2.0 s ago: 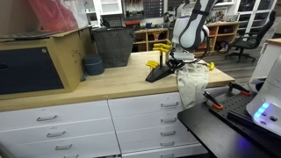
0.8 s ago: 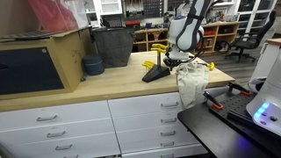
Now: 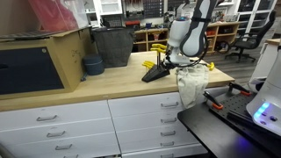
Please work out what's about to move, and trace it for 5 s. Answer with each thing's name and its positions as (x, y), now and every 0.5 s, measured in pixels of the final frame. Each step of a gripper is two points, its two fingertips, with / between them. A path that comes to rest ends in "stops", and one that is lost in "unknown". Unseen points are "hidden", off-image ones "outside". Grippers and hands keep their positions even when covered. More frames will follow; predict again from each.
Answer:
gripper: (167, 72)/(166, 72) (163, 78)/(163, 78) (165, 75)/(165, 75) (167, 70)/(167, 70) (164, 67)/(164, 67) (164, 66)/(164, 66) (180, 65)/(180, 65) (185, 60)/(185, 60) (183, 53)/(183, 53) (181, 40)/(181, 40) (180, 32)/(180, 32)

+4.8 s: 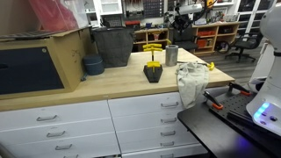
gripper: (181, 35)/(181, 35) (180, 30)/(177, 31) (181, 33)/(171, 36) (178, 36)/(167, 39) (176, 38)/(165, 40) (173, 41)/(165, 43) (170, 44)/(169, 44) (170, 43)/(165, 44) (173, 41)/(162, 44) (173, 44)/(166, 46) (170, 45)/(169, 45)

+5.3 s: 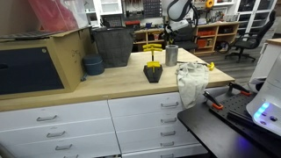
hollow metal cylinder: (171, 55) (171, 55) (171, 55) (170, 56) (175, 64) (175, 66) (173, 66) (173, 65) stops
yellow T-handle hex key: (171, 50) (173, 42) (172, 35) (168, 32) (173, 37) (174, 40) (171, 40) (167, 41) (164, 43) (161, 44) (155, 45)
gripper: (171, 44)/(169, 44) (173, 35)/(171, 35) (172, 28)/(171, 28) (167, 26)/(166, 25) (172, 31)/(171, 31) (175, 37)/(174, 37) (174, 35)/(172, 35) (168, 31)/(166, 31) (168, 34)/(166, 33) (164, 38)/(163, 37) (159, 38)/(157, 38)

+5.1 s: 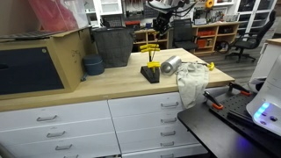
yellow T-handle hex key: (155, 46) (154, 49) (155, 51) (155, 52) (155, 53) (154, 53) (154, 53) (155, 54) stops
gripper: (158, 39)/(157, 38) (156, 42)/(154, 41) (158, 43)/(157, 42) (159, 44)/(157, 43) (157, 45)/(156, 45) (156, 46)/(155, 45) (157, 46)/(155, 46) (157, 47)/(155, 46) (156, 48)/(155, 48) (156, 49)/(155, 48) (161, 54)/(156, 50)

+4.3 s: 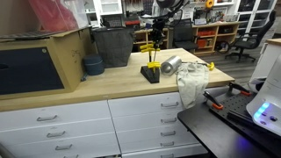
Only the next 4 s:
gripper: (156, 49)/(155, 48) (159, 52)/(156, 50) (162, 52)/(155, 48) (160, 42)/(153, 37) (165, 35)/(154, 31) (176, 34)/(161, 33) (183, 30)/(168, 32) (186, 27)/(173, 30) (187, 27)/(175, 30)

